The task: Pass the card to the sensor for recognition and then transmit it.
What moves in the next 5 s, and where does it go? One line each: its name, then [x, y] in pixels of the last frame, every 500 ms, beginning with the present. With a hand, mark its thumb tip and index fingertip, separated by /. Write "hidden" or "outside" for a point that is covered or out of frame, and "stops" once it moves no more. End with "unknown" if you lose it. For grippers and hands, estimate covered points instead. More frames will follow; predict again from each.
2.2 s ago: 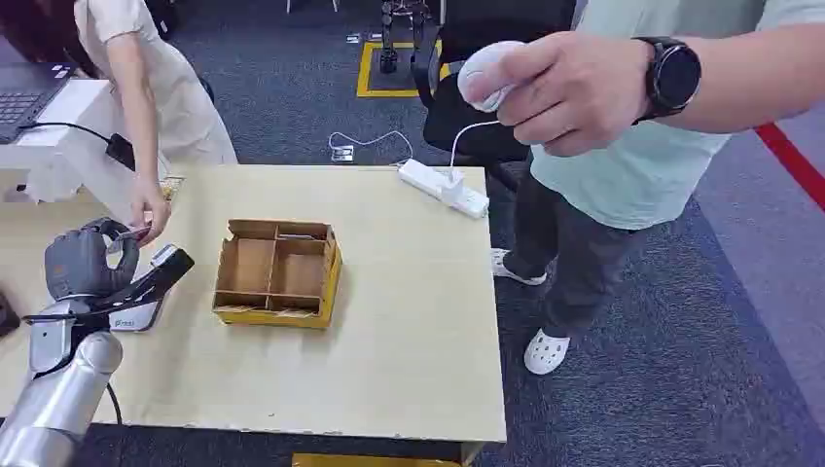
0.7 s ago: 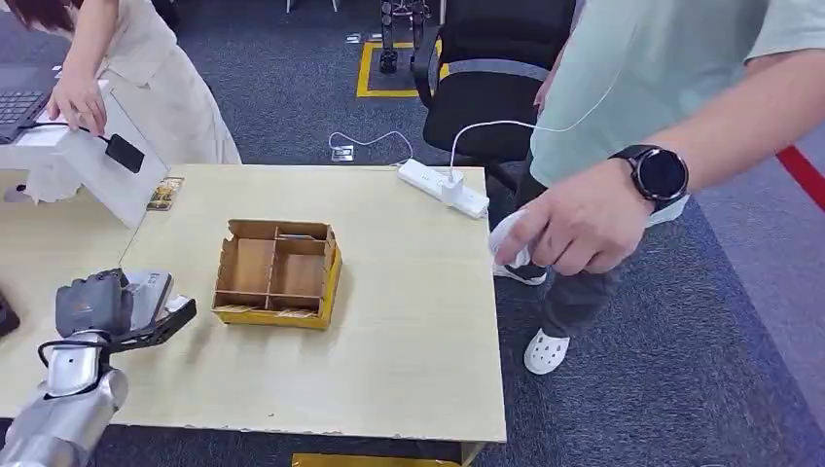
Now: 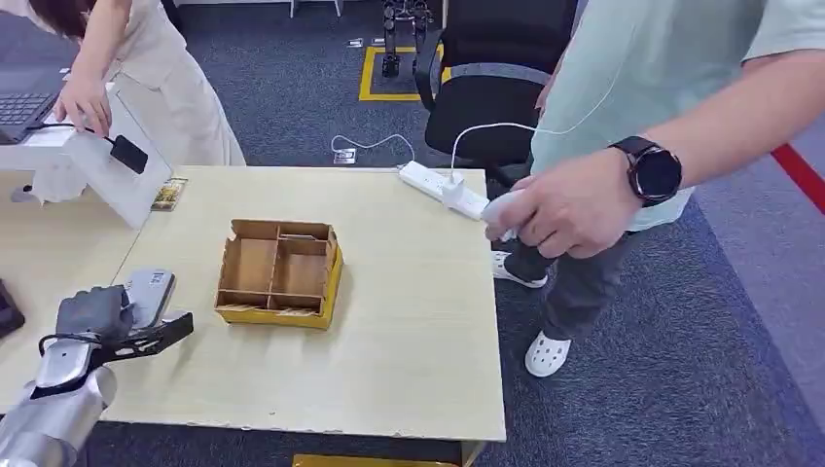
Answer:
white card: [128, 307] [120, 291] [91, 238] [65, 197] [70, 174] [76, 134] [59, 105] [46, 117] [51, 121] stops
white handheld controller: [512, 215] [482, 71] [443, 12] [415, 3] hidden hidden hidden hidden hidden [582, 10] [561, 41]
left robot hand: [130, 311]/[122, 294] [124, 293]/[116, 279] [96, 242]/[86, 232] [70, 204]/[58, 195] [82, 205]/[60, 174] [103, 228]/[68, 158] [90, 255]/[86, 174] [71, 312]/[124, 228] [138, 335]/[178, 257] [196, 353]/[224, 280] [221, 351]/[239, 278]
human hand (woman in white) on the left: [59, 117]/[81, 129] [62, 119]/[83, 132] [63, 119]/[74, 135] [59, 141]/[65, 158] [60, 154]/[73, 170] [74, 120]/[78, 131] [58, 96]/[63, 106] [43, 104]/[55, 114] [51, 111]/[69, 124] [57, 116]/[81, 132] [58, 116]/[81, 132]
human hand (with wristwatch) on the right: [489, 233]/[505, 203] [450, 78]/[476, 75] [421, 8]/[438, 36] [401, 0]/[412, 25] [400, 0]/[412, 19] outside outside outside outside [557, 9]/[573, 17] [538, 46]/[557, 52]

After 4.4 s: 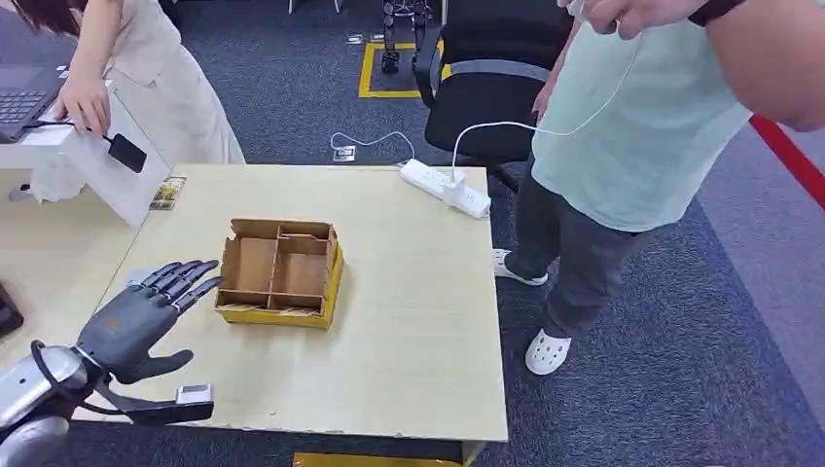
white handheld controller: [586, 4] [566, 35] [545, 65] [535, 79] [536, 78] [543, 70] [545, 71] hidden hidden hidden hidden
left robot hand: [191, 353]/[220, 280] [216, 351]/[236, 278] [241, 349]/[252, 277] [245, 343]/[246, 272] [239, 336]/[233, 268] [241, 334]/[231, 266] [241, 326]/[237, 271] [238, 319]/[234, 283] [234, 312]/[230, 296] [233, 311]/[229, 298] [226, 305]/[223, 292]
human hand (with wristwatch) on the right: [561, 1]/[576, 10] [541, 38]/[561, 45] [522, 75]/[545, 80] [514, 93]/[539, 96] [517, 92]/[543, 95] [526, 83]/[549, 88] [528, 85]/[550, 90] outside outside outside outside

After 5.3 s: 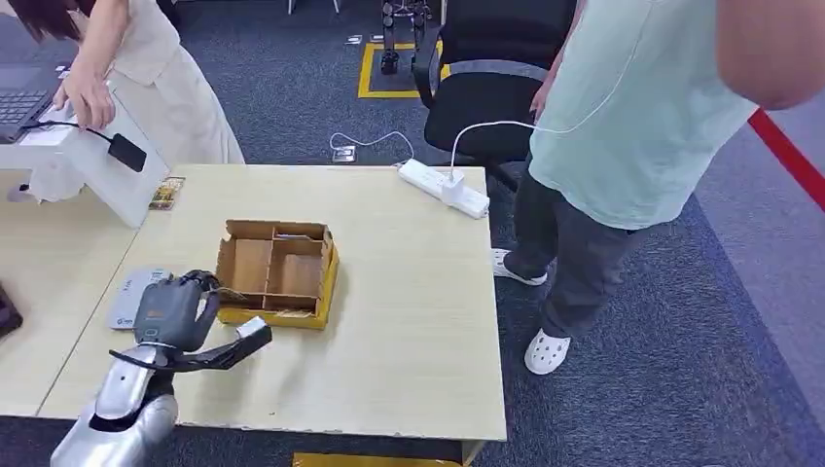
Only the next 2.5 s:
tan card: [226, 293] [162, 227] [139, 187] [122, 172] [114, 152] [150, 131]
left robot hand: [214, 295]/[213, 283] [155, 231]/[155, 219] [120, 196]/[120, 186] [109, 180]/[108, 169] [100, 159]/[95, 147] [134, 168]/[94, 113]
human hand (woman in white) on the left: [58, 105]/[84, 126] [81, 97]/[88, 112] [108, 124]/[140, 147] [109, 150]/[121, 169] [106, 143]/[112, 158] [139, 124]/[140, 137]

